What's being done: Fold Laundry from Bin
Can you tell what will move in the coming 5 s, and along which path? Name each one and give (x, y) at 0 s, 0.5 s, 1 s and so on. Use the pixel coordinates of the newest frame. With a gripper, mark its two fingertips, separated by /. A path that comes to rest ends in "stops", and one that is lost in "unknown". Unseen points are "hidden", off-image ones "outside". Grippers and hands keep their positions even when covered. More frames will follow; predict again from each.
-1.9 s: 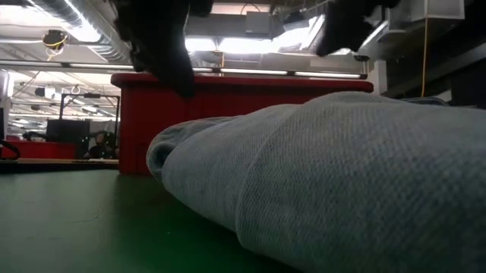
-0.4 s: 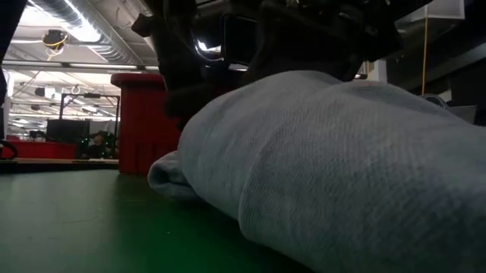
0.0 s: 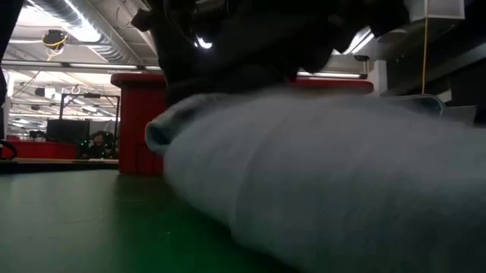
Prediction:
light blue jeans: (342, 179) (340, 181) (340, 182) (340, 182) (339, 182) (336, 184) (339, 183) (343, 184) (345, 186) (346, 187) (357, 184)
left gripper: (190, 114)/(176, 112) (201, 120)/(194, 115) (196, 125)/(189, 122) (186, 130)/(178, 131) (172, 152)/(162, 154) (152, 173)/(143, 174) (163, 167)/(153, 168) (152, 134)/(142, 133) (155, 104)/(146, 101) (171, 104)/(162, 102) (176, 106)/(167, 105)
right gripper: (220, 110)/(239, 112) (232, 116)/(249, 117) (224, 116)/(239, 118) (212, 114)/(224, 118) (213, 129)/(225, 133) (216, 144)/(228, 148) (213, 144)/(224, 148) (215, 136)/(230, 139) (234, 125)/(254, 129) (332, 132)/(349, 134) (391, 136)/(409, 138)

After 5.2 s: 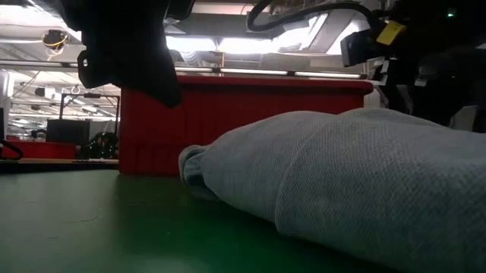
left gripper: (177, 106)/(169, 105) (220, 93)/(210, 90) (231, 118)/(222, 115) (215, 159)/(201, 160) (225, 108)/(216, 106) (232, 132)/(225, 129) (219, 155)/(212, 152) (218, 134)/(212, 130) (225, 100)/(198, 102) (234, 68)/(177, 76) (207, 136)/(192, 134)
right gripper: (406, 136)/(425, 138) (389, 120)/(406, 120) (409, 127)/(425, 127) (424, 146)/(438, 145) (385, 110)/(397, 109) (371, 129)/(384, 129) (371, 145)/(384, 145) (365, 122)/(375, 122) (366, 102)/(372, 102) outside (406, 74)/(426, 74)

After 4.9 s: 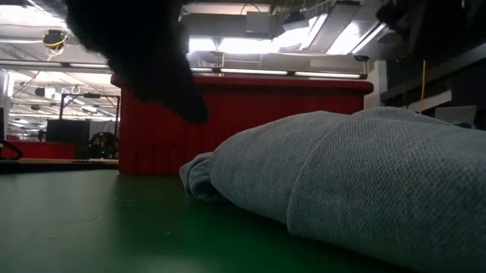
light blue jeans: (368, 180) (368, 180) (361, 184) (358, 187) (355, 190) stops
left gripper: (204, 121)/(191, 119) (222, 197)/(194, 196) (205, 197)/(186, 202) (181, 187)/(170, 188) (158, 177)/(153, 174) (157, 177)/(153, 174) (159, 177)/(155, 174) (168, 177)/(163, 174) stops
right gripper: (414, 61)/(433, 61) (376, 125)/(396, 127) (315, 129)/(336, 133) outside outside outside outside outside outside outside outside

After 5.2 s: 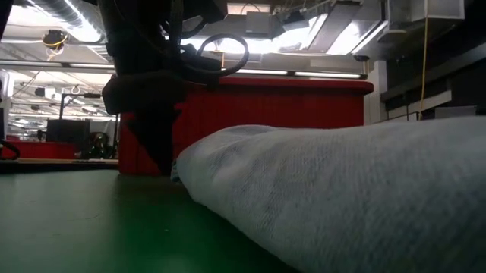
light blue jeans: (355, 190) (353, 190) (357, 168) (357, 169) (357, 169) (357, 169) (357, 165) (350, 136) (327, 101) (293, 87) (268, 87)
left gripper: (170, 177)/(166, 174) (191, 132)/(187, 128) outside outside outside outside (206, 156)/(178, 188) (219, 133)/(195, 151) (190, 61)/(169, 82) (156, 23)/(137, 46) outside

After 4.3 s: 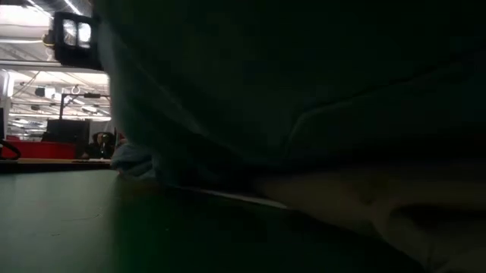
light blue jeans: (304, 87) (278, 87) (252, 87) (241, 90) (235, 93) (234, 93) stops

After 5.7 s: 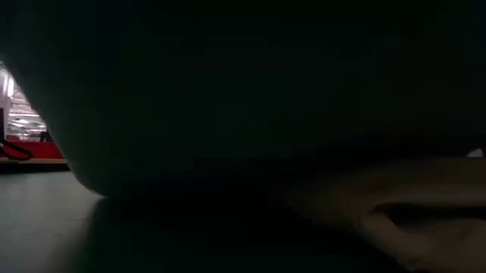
light blue jeans: (247, 86) (274, 82) (277, 92) (277, 116) (275, 134) (274, 142) (273, 145) (273, 146) (273, 147) stops
left gripper: outside outside outside (168, 73)/(156, 72) (178, 109)/(167, 107) (178, 120)/(167, 119) (184, 119)/(172, 117) (194, 109)/(180, 106) (203, 98)/(188, 95) (213, 130)/(198, 128) (213, 139)/(197, 137)
right gripper: outside outside outside (319, 55)/(327, 55) (326, 101)/(333, 101) (324, 116)/(332, 116) (327, 116)/(335, 115) (334, 107)/(341, 106) (340, 97)/(347, 96) (360, 129)/(369, 128) (376, 143)/(388, 143)

